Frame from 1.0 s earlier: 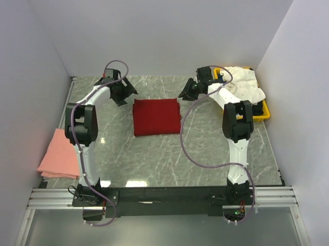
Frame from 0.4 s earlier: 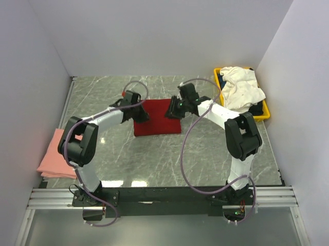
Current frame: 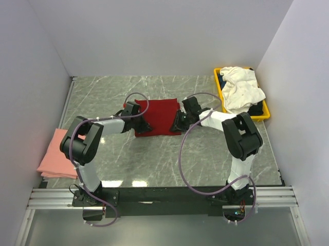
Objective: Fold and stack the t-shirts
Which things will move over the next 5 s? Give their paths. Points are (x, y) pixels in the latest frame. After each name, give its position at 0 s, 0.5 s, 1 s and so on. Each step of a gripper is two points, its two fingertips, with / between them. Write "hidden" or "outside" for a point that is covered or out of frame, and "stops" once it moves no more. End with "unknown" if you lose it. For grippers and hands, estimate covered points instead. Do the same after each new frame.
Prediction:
folded red t-shirt: (157, 117) (157, 118) (157, 118) (157, 118) (157, 118) (157, 118) (150, 118) (120, 118) (99, 119) (87, 120) (78, 124)
robot's left gripper: (152, 129)/(152, 129) (148, 131)/(148, 131) (132, 126)/(136, 122) (133, 126)/(138, 120) (134, 120)/(140, 116) (136, 118)/(136, 118) (131, 120)/(131, 120) (97, 120)/(97, 120) (78, 114)/(78, 114) (64, 113)/(64, 113) (57, 111)/(57, 111)
robot's right gripper: (171, 130)/(173, 131) (174, 129)/(177, 130) (176, 128)/(179, 129) (175, 114)/(183, 116) (176, 116)/(183, 117) (175, 116)/(180, 117) (174, 113)/(180, 115) (174, 116)/(180, 117) (171, 117)/(176, 118) (169, 118)/(174, 119) (169, 120)/(174, 121)

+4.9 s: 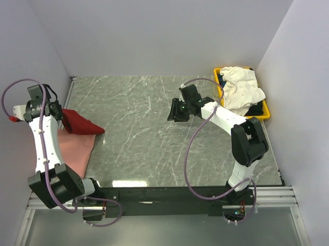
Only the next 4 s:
folded red t-shirt: (79, 124) (73, 125) (72, 128) (73, 143) (68, 147) stops
robot's left gripper: (58, 112)/(58, 112) (53, 111)/(53, 111) (52, 117)/(52, 117) (56, 147)/(56, 133) (58, 155)/(59, 134) (76, 140)/(81, 121) (121, 128)/(134, 117) (144, 129)/(160, 123) (150, 128)/(165, 124)
robot's right gripper: (168, 120)/(174, 121) (170, 118)/(176, 119) (169, 118)/(175, 119) (168, 128)/(174, 129) (168, 133)/(175, 133) (169, 131)/(177, 131) (172, 124)/(183, 125) (186, 128)/(198, 130) (191, 126)/(202, 129)

